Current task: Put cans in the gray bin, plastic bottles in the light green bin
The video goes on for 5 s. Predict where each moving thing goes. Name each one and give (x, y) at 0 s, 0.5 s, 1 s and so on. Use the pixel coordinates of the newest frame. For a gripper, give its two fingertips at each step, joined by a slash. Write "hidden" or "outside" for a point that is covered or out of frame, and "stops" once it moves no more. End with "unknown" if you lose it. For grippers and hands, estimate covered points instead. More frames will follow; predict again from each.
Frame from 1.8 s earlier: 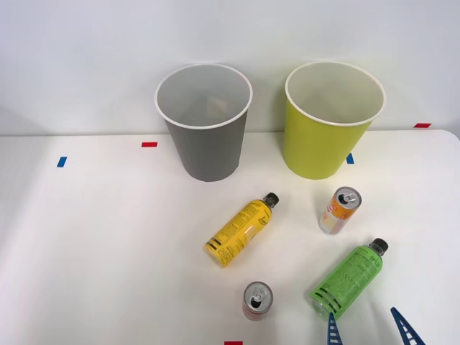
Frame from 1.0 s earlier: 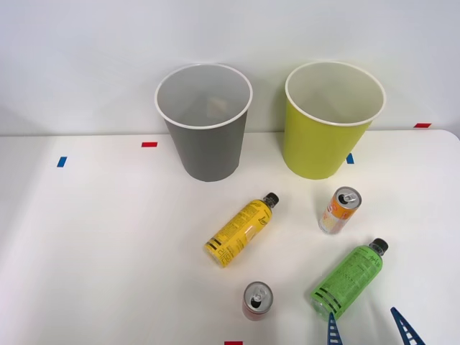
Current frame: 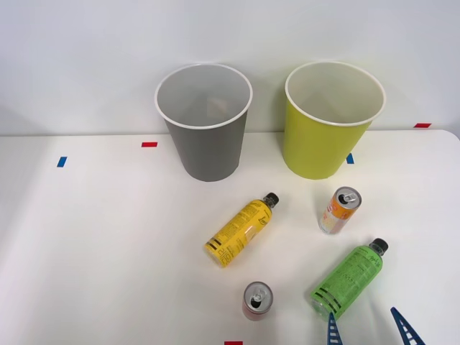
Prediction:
robot's right gripper: (334, 316)/(391, 312) (334, 316)/(391, 312) (334, 316)/(391, 312) (325, 309)/(382, 305) (337, 287)/(391, 289) (349, 274)/(401, 285) (356, 259)/(402, 285) (365, 260)/(406, 299) (347, 265)/(390, 304) (345, 256)/(386, 293) (343, 250)/(384, 287)

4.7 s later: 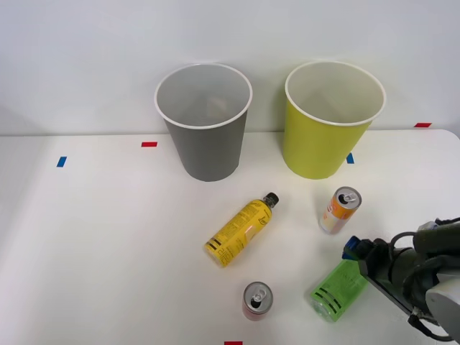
green plastic bottle: (349, 280) (349, 280) (349, 280) (349, 280) (354, 282) (372, 281) (390, 251) (401, 213) (394, 146) (388, 74) (377, 37)
robot's right gripper: (347, 257)/(390, 295) (342, 250)/(383, 287) (341, 252)/(382, 288) (337, 251)/(373, 285) (352, 265)/(360, 272) (373, 267)/(381, 272) (384, 229)/(392, 232) (394, 193)/(402, 195) (384, 126)/(391, 128) (382, 39)/(390, 40) (376, 6)/(384, 6)

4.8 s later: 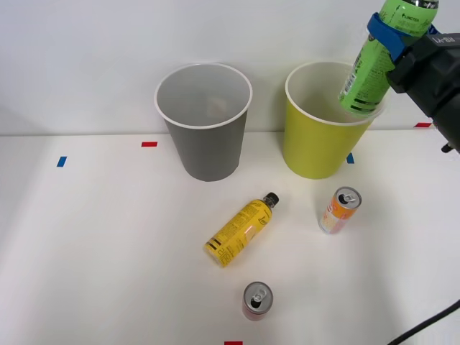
green plastic bottle: (386, 45) (363, 26) (348, 61) (333, 101) (321, 135) hidden hidden hidden hidden hidden hidden
robot's right gripper: (384, 14)/(393, 14) outside outside outside (328, 32)/(380, 20) (365, 101)/(423, 88) (390, 166)/(453, 158) (383, 237)/(442, 237) (391, 268)/(453, 274) (393, 270)/(457, 280) (383, 272)/(443, 282)

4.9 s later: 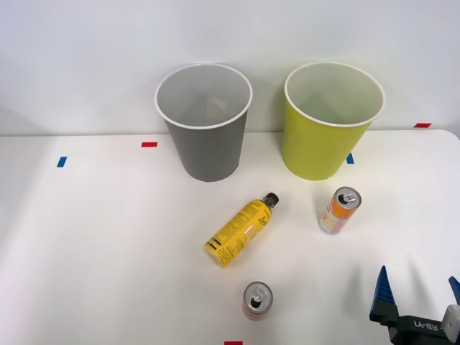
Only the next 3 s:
robot's right gripper: (387, 270)/(449, 280) (369, 285)/(429, 290) (354, 305)/(415, 307) (351, 310)/(412, 314) (352, 313)/(413, 318) stops

